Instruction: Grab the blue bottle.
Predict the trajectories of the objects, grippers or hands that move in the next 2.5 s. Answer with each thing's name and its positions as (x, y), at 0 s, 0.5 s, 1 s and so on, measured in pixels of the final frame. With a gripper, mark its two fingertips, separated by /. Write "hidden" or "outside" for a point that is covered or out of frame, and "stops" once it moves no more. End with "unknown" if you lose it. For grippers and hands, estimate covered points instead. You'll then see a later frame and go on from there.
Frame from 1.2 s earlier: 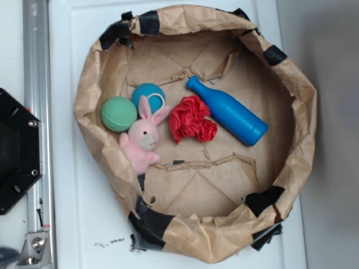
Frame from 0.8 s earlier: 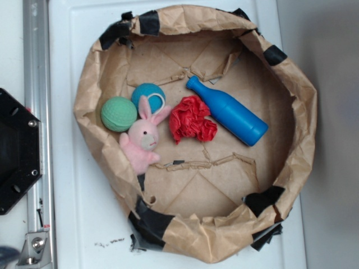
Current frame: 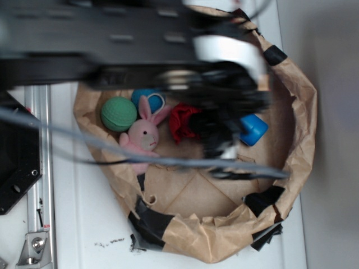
blue plastic bottle: (231, 113) (231, 113) (231, 113) (229, 116) (213, 109) (199, 101)
robot's right gripper: (230, 78)/(226, 138) (285, 99)/(272, 148) (257, 137)/(233, 181) (263, 140)/(241, 181) (246, 138)/(225, 175) (239, 94)/(242, 151)

